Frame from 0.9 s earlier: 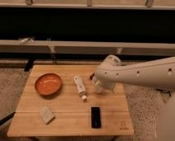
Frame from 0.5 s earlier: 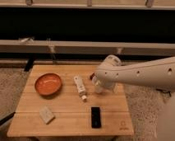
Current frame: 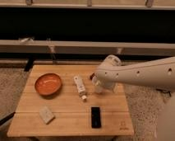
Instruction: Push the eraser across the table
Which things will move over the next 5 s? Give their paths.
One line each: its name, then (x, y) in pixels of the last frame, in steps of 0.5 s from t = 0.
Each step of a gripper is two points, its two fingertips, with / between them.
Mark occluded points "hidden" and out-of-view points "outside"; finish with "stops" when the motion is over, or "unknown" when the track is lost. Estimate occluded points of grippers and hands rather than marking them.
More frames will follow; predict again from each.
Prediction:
robot's right gripper: (97, 86)/(116, 93) (97, 86)/(116, 93) (97, 86)/(116, 93) (97, 86)/(116, 93) (93, 93)/(112, 97) (91, 99)/(110, 103) (91, 105)/(110, 109) (92, 112)/(111, 116) (90, 118)/(110, 120) (90, 120)/(109, 121) (92, 118)/(111, 118)

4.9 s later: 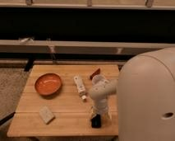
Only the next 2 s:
black rectangular eraser: (96, 117) (98, 117) (101, 117) (106, 118) (109, 118)
robot's right gripper: (91, 118)/(110, 119) (94, 116)/(113, 117) (97, 115)/(116, 117) (101, 115)/(121, 119) (105, 115)/(125, 119)

